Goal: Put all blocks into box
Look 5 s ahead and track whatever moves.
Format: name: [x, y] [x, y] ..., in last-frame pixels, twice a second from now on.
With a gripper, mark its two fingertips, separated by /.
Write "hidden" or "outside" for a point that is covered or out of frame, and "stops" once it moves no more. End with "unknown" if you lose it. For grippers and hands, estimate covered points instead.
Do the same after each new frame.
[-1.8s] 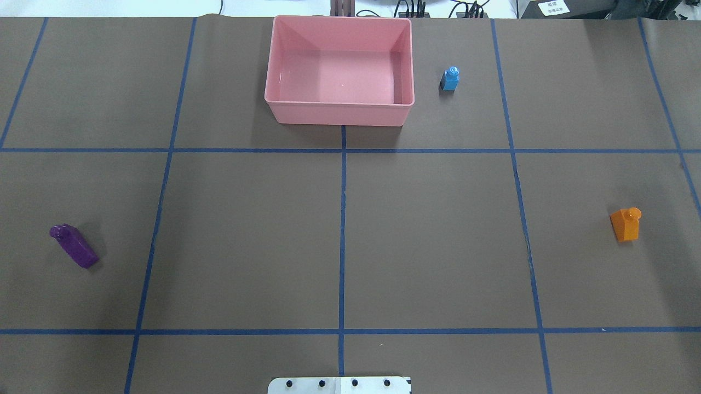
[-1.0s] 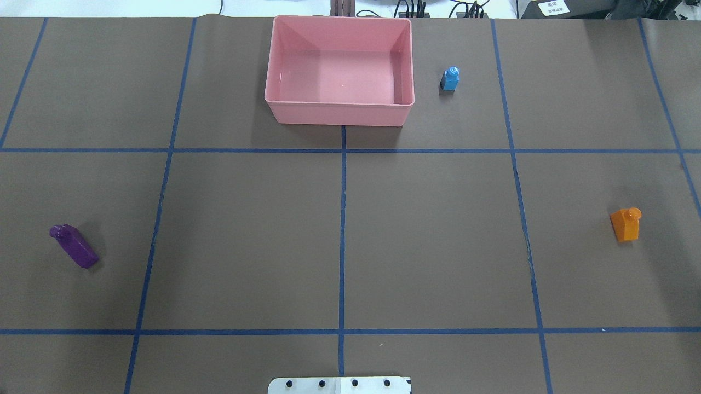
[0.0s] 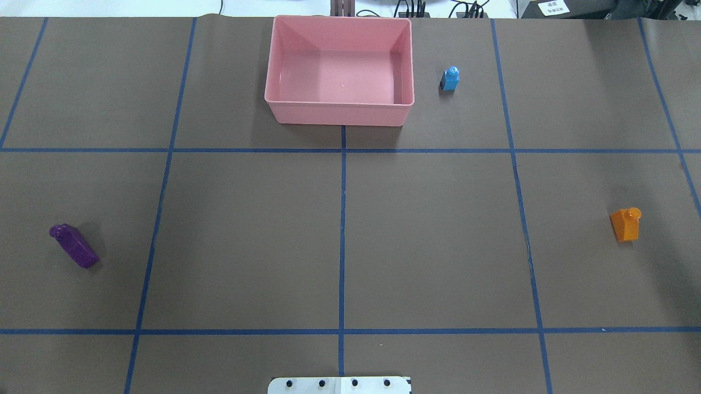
orange block: [625, 224] [625, 224] [625, 224] [625, 224] [622, 222] [574, 183] [526, 144] [462, 91] [408, 38] [381, 45] [372, 61]
robot's right gripper: outside [677, 151]/outside [620, 191]/[659, 187] [608, 209]/[646, 205] [610, 218]/[630, 215] [598, 207]/[612, 205] [535, 148]/[549, 147] [449, 84]/[463, 84] [402, 31]/[417, 32] [372, 39]/[387, 40] [360, 52]/[385, 55]

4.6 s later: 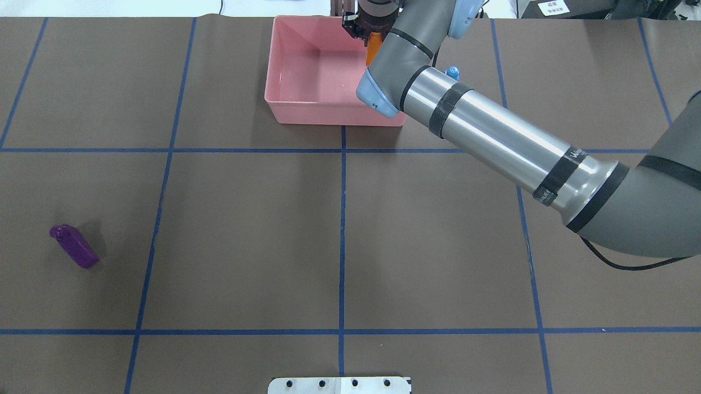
orange block: [375, 49] [371, 65] [367, 81] stops
purple block: [74, 245] [74, 245] [74, 245] [74, 245] [74, 245] [74, 246] [72, 250] [82, 236] [114, 187] [225, 53] [276, 21]
robot's left gripper: outside outside outside [21, 204]/[63, 196] [35, 233]/[78, 217] [44, 243]/[82, 228] [65, 243]/[80, 237] [82, 226]/[98, 221] [139, 130]/[153, 125] [223, 35]/[237, 28] [279, 13]/[293, 6]
robot's right gripper: [369, 44]/[384, 45] [355, 50]/[389, 55] [354, 28]/[395, 35] [390, 12]/[436, 17] [477, 20]/[526, 22] [495, 24]/[545, 26] [497, 23]/[547, 26] [501, 28]/[551, 30] [518, 49]/[566, 46] [513, 52]/[556, 47] [510, 59]/[545, 53]

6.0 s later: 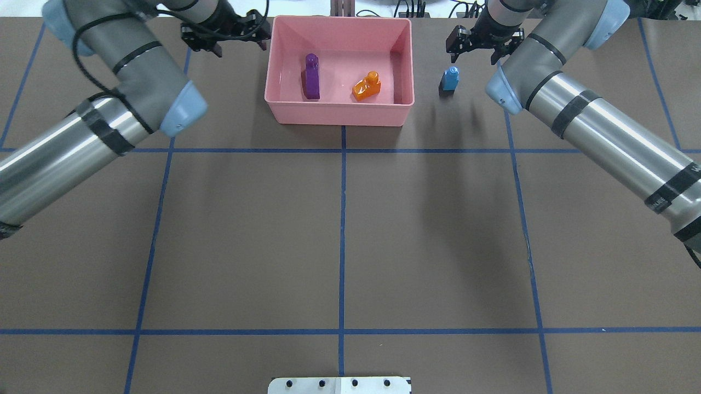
small blue block: [450, 79] [450, 79] [450, 79] [450, 79] [447, 22] [411, 11] [391, 35] [383, 68] stops
robot's left gripper: [226, 53]/[266, 47] [184, 65]/[224, 63] [182, 65]/[222, 64] [180, 68]/[219, 67] [179, 71]/[218, 70] [178, 73]/[218, 71] [177, 74]/[217, 72] [129, 110]/[170, 109] [46, 178]/[88, 184] outside/[18, 272] outside
robot's right gripper: [456, 60]/[492, 61] [442, 72]/[476, 73] [444, 79]/[465, 80] [452, 71]/[465, 72] [450, 15]/[464, 19] [393, 9]/[407, 15] [373, 23]/[405, 33] [387, 24]/[430, 28] [443, 57]/[488, 59] [518, 106]/[565, 105] [576, 150]/[626, 144]

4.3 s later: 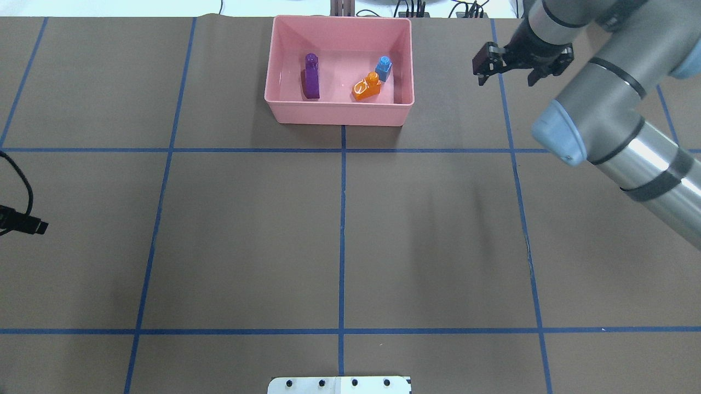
long blue block: hidden hidden hidden hidden hidden hidden [2, 382] [16, 371] [67, 297] [132, 197] [186, 119]
robot's left gripper: outside/[35, 245] outside outside outside outside outside outside [19, 358]/[31, 368] [67, 295]/[79, 301] [124, 198]/[138, 201] [181, 98]/[196, 98]
robot's right gripper: [498, 92]/[544, 92] [564, 140]/[613, 135] [591, 161]/[641, 154] [594, 165]/[645, 158] [592, 166]/[643, 160] [589, 166]/[640, 160] [587, 166]/[637, 159] [586, 166]/[636, 159] [588, 165]/[638, 158] [593, 163]/[643, 154] [616, 161]/[665, 150]

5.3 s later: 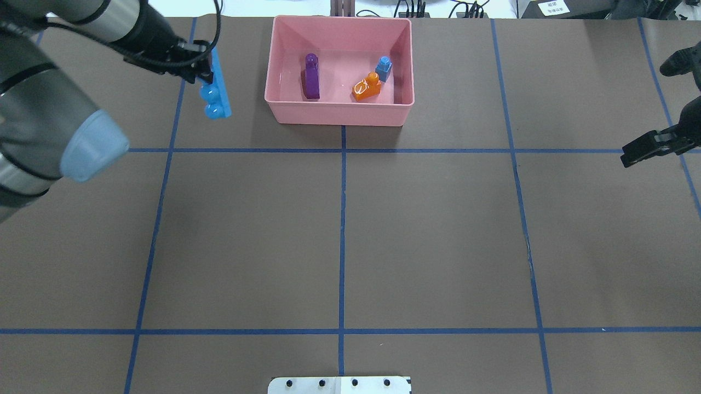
long blue block: [214, 84] [257, 80] [299, 77] [297, 83] stops
robot's left gripper: [226, 48]/[241, 47] [271, 20]/[285, 18] [281, 38]/[300, 35] [243, 45]/[284, 45] [156, 79]/[196, 87] [52, 125]/[88, 141] outside outside outside outside outside
robot's right gripper: [649, 165]/[697, 151] outside outside outside outside outside outside outside outside outside outside

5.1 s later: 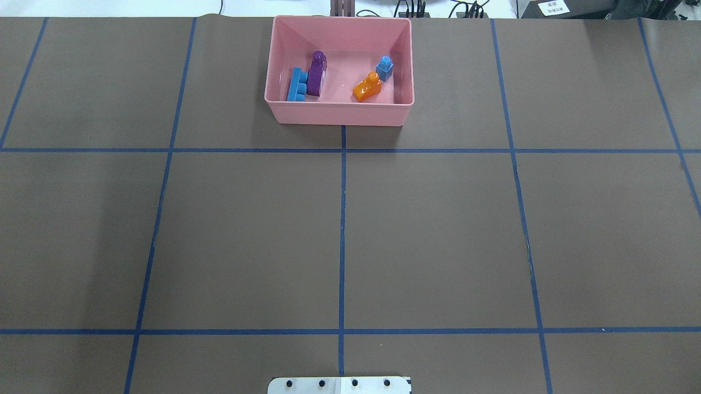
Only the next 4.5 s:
green block: hidden hidden hidden hidden hidden hidden [677, 121] [536, 88] [437, 51] [391, 44]
robot's right gripper: outside outside outside outside outside outside [674, 112]/[689, 110] [529, 83]/[545, 83] [430, 43]/[446, 45] [386, 39]/[400, 41]

